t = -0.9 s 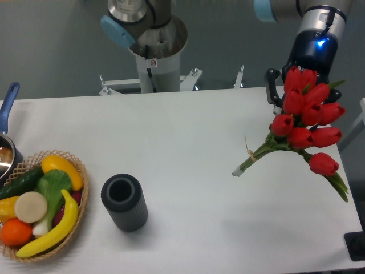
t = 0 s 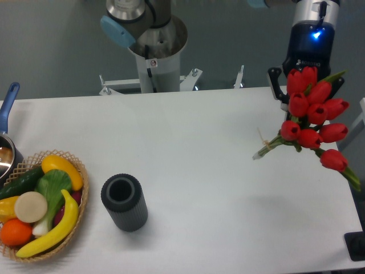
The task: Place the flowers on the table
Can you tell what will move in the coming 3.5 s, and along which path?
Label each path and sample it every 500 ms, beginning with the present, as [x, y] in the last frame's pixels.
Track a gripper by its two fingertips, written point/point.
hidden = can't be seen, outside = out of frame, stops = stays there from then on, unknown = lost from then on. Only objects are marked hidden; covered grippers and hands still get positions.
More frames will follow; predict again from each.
red tulip bouquet: [311, 122] [289, 143] [265, 167] [248, 182] [240, 191] [235, 193] stops
gripper: [305, 126]/[287, 124] [299, 123]/[282, 123] [273, 150]/[259, 150] [258, 172]/[247, 170] [249, 186]/[237, 181] [258, 183]/[229, 174] [284, 167]/[247, 159] [298, 130]/[261, 118]

